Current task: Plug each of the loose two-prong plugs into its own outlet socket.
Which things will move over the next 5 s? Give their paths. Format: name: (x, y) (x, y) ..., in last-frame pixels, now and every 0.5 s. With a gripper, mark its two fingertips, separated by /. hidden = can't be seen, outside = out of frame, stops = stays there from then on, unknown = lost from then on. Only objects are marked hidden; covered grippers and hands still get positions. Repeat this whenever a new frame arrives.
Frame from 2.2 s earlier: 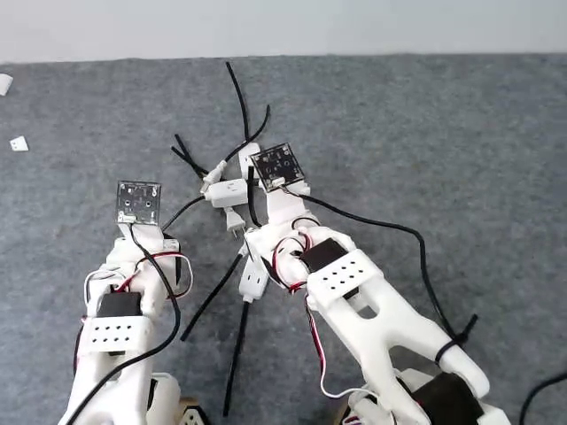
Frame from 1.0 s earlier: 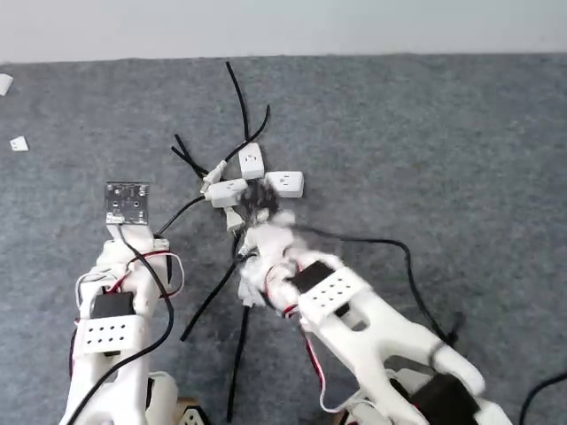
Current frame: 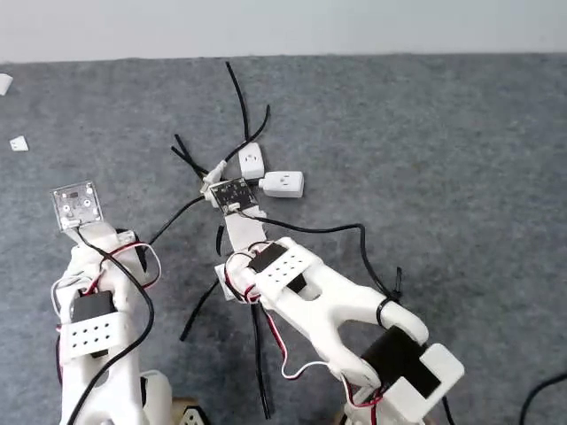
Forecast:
white outlet socket with cord: (228, 193) (228, 193) (228, 193) (228, 193) (228, 193) (228, 193) (228, 193) (228, 193) (228, 193) (224, 184) (221, 174)
left gripper: (113, 239)/(128, 234) (113, 239)/(128, 234) (113, 239)/(128, 234) (113, 239)/(128, 234) (114, 239)/(128, 234) (119, 240)/(134, 234) (129, 241)/(145, 235) (150, 226)/(169, 226) (174, 207)/(197, 214) (184, 190)/(207, 205) (195, 174)/(218, 195)
right gripper: (237, 285)/(265, 279) (288, 273)/(315, 266) (427, 278)/(452, 281) (530, 285)/(554, 296) outside outside (406, 278)/(423, 278) (401, 276)/(419, 276) (395, 274)/(413, 274) stops

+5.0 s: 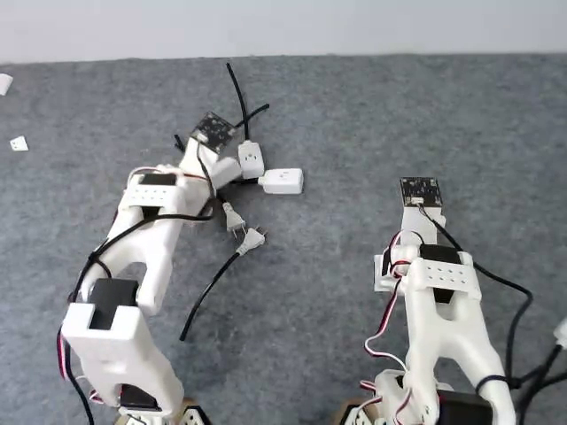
white outlet socket with cord: (221, 174) (231, 188) (256, 198) (280, 245) (282, 256) (282, 256) (279, 255) (274, 253) (268, 251) stops
left gripper: (195, 174)/(218, 195) (208, 186)/(227, 203) (233, 203)/(255, 216) (259, 254)/(285, 263) (259, 264)/(293, 274) (257, 267)/(294, 282) (261, 267)/(291, 286) (248, 256)/(275, 271) (236, 246)/(259, 256) (212, 234)/(234, 241) (157, 235)/(177, 235)
right gripper: (396, 274)/(414, 274) (396, 274)/(414, 274) (399, 273)/(417, 274) (410, 273)/(428, 274) (410, 273)/(428, 274) (410, 273)/(428, 274) (410, 273)/(428, 274) (410, 273)/(428, 274) (410, 273)/(428, 274) (410, 273)/(428, 274) (399, 273)/(418, 273)

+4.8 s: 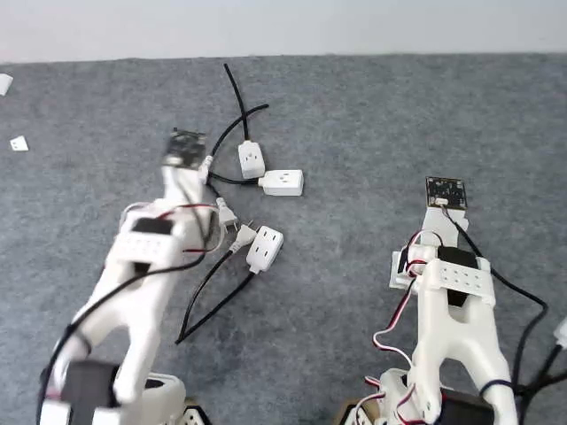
left gripper: (188, 226)/(209, 231) (111, 248)/(129, 241) (89, 240)/(106, 231) (68, 233)/(82, 220) stops
right gripper: (410, 273)/(428, 274) (383, 273)/(402, 271) (315, 262)/(326, 248) (248, 251)/(249, 226) (244, 251)/(242, 228) (239, 256)/(234, 234) (238, 257)/(233, 236) (240, 255)/(235, 233) (240, 250)/(236, 231) stops

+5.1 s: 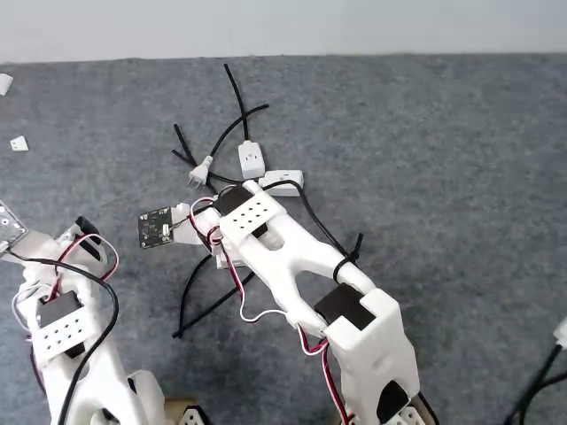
white two-prong plug with cord: hidden hidden hidden hidden hidden (381, 217) (414, 244) (422, 245) (422, 245) (420, 247) (418, 248)
left gripper: (67, 232)/(81, 220) (67, 232)/(81, 220) (67, 232)/(81, 220) (68, 232)/(83, 219) (85, 231)/(102, 219) (139, 230)/(158, 222) (216, 234)/(237, 239) (255, 243)/(271, 264) (262, 245)/(275, 273) stops
right gripper: (238, 246)/(235, 231) (238, 245)/(235, 231) (237, 245)/(233, 232) (245, 234)/(243, 221) (302, 214)/(309, 205) (374, 216)/(387, 214) (408, 239)/(421, 241) (415, 239)/(429, 242) stops

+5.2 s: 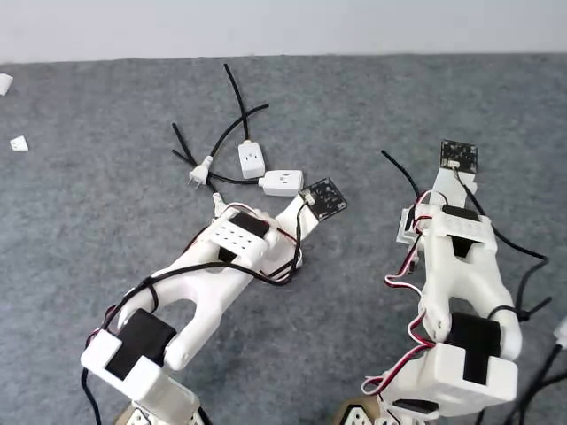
white outlet socket with cord: (278, 258) (273, 260) (268, 262) (261, 259) stops
white two-prong plug with cord: (417, 249) (417, 249) (416, 249) (414, 249) (414, 250) (407, 251) (393, 259) (386, 265) stops
left gripper: (266, 248)/(278, 272) (260, 250)/(277, 270) (254, 256)/(279, 264) (244, 260)/(279, 259) (240, 260)/(278, 261) (205, 259)/(236, 259) (169, 257)/(194, 254) (148, 251)/(171, 245) (125, 243)/(146, 235) (116, 243)/(136, 235) (116, 243)/(136, 235)
right gripper: (411, 242)/(424, 243) (411, 242)/(424, 243) (410, 242)/(423, 243) (408, 242)/(422, 244) (408, 243)/(421, 244) (401, 243)/(415, 245) (387, 251)/(403, 251) (392, 254)/(411, 255) (395, 252)/(417, 255) (377, 258)/(399, 258) (380, 258)/(400, 258)

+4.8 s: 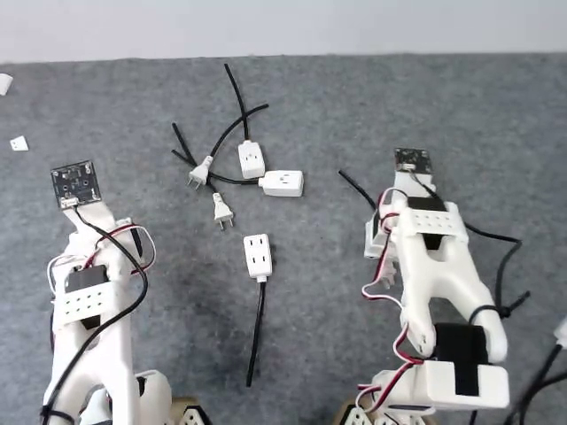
white two-prong plug with cord: (387, 267) (393, 266) (397, 265) (395, 268) (394, 266) (373, 250) (285, 241) (260, 247) (266, 240) (273, 234) (248, 251)
left gripper: (116, 243)/(136, 235) (116, 243)/(136, 235) (116, 243)/(136, 235) (116, 243)/(136, 235) (117, 243)/(137, 235) (125, 246)/(146, 240) (144, 251)/(167, 251) (169, 262)/(189, 273) (171, 264)/(190, 276) (169, 258)/(189, 269) (169, 258)/(189, 269)
right gripper: (378, 259)/(400, 259) (382, 258)/(402, 256) (385, 258)/(403, 255) (385, 261)/(401, 258) (385, 258)/(399, 255) (365, 243)/(379, 239) (276, 239)/(288, 231) (250, 246)/(263, 237) (257, 239)/(270, 231) (264, 232)/(278, 225) (239, 250)/(252, 242)

